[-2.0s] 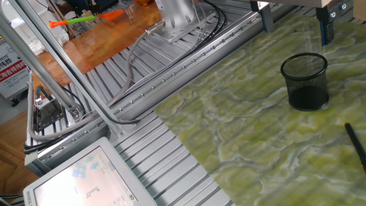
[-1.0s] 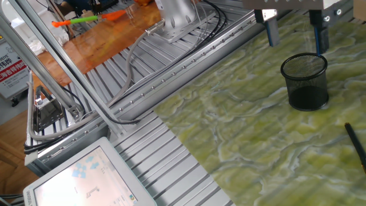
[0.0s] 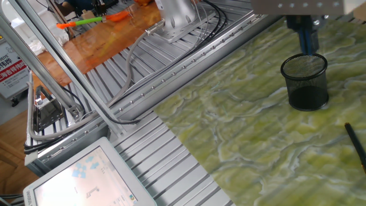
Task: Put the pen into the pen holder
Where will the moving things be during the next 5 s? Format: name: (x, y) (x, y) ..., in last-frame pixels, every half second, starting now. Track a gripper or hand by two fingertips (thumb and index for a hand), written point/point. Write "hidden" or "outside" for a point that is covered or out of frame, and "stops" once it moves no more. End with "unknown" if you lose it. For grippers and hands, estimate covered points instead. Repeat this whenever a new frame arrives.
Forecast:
orange and green toy shovel: (94, 20) (95, 20) (95, 19) (95, 17) (96, 16) (96, 16) (96, 15) (96, 15) stops
right gripper: (306, 54)/(312, 54) (332, 53)/(340, 53) outside outside outside outside (361, 101)/(365, 102) outside outside outside (356, 137)/(365, 138)
left gripper: (104, 22)/(103, 16) (106, 22)/(105, 16) (106, 21)/(105, 15) (106, 19)/(105, 13) (106, 18)/(105, 12) (107, 18)/(106, 12) stops

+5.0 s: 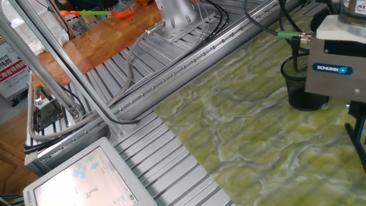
right gripper: (356, 137)/(365, 138) outside outside outside (351, 186)/(361, 188) outside outside outside (354, 163)/(365, 163) (354, 157)/(365, 157) (349, 150)/(365, 149)

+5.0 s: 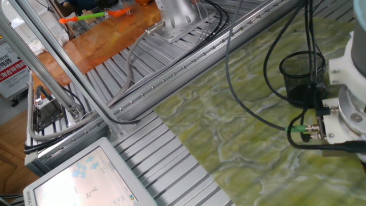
orange and green toy shovel: (96, 15) (91, 18) (87, 19) (88, 20) (91, 22) (93, 23) (93, 24) (95, 26) (96, 29) stops
right gripper: (349, 150)/(365, 149) (352, 157)/(365, 155) (355, 167)/(365, 164) (354, 167)/(365, 163) (351, 163)/(365, 161) (349, 161)/(365, 158) (350, 161)/(365, 158) (354, 160)/(365, 158) (355, 157)/(365, 155) stops
left gripper: (107, 17)/(105, 11) (102, 18)/(99, 13) (97, 18)/(95, 13) (97, 19)/(95, 14) (99, 21)/(96, 16) (100, 22)/(97, 17) (100, 23)/(97, 17) (101, 24)/(97, 17) (101, 24)/(97, 16) outside outside

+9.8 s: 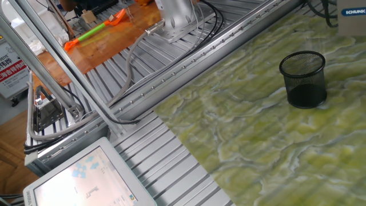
human hand: outside outside outside outside outside outside outside outside outside (91, 7)/(89, 11) (102, 9)/(102, 14)

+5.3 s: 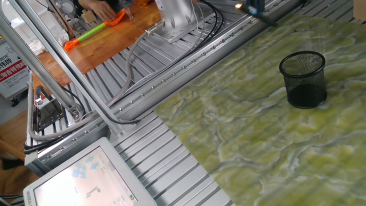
black pen with gold end: (256, 15) (253, 37) (265, 47) (271, 49) (274, 52) (277, 54) (285, 56) (289, 53) (290, 57) (289, 66) (289, 68)
right gripper: (252, 15)/(259, 13) (249, 38)/(256, 35) (261, 46)/(269, 44) (266, 48)/(275, 47) (269, 51)/(278, 49) (273, 53)/(281, 51) (281, 55)/(290, 53) (286, 52)/(295, 49) (286, 56)/(295, 54) (285, 65)/(294, 64) (285, 67)/(295, 65)
human hand: (113, 10)/(115, 17) (101, 5)/(98, 9) (87, 10)/(83, 14) (101, 9)/(97, 13) (120, 8)/(117, 13) (132, 7)/(128, 13) outside outside outside outside outside

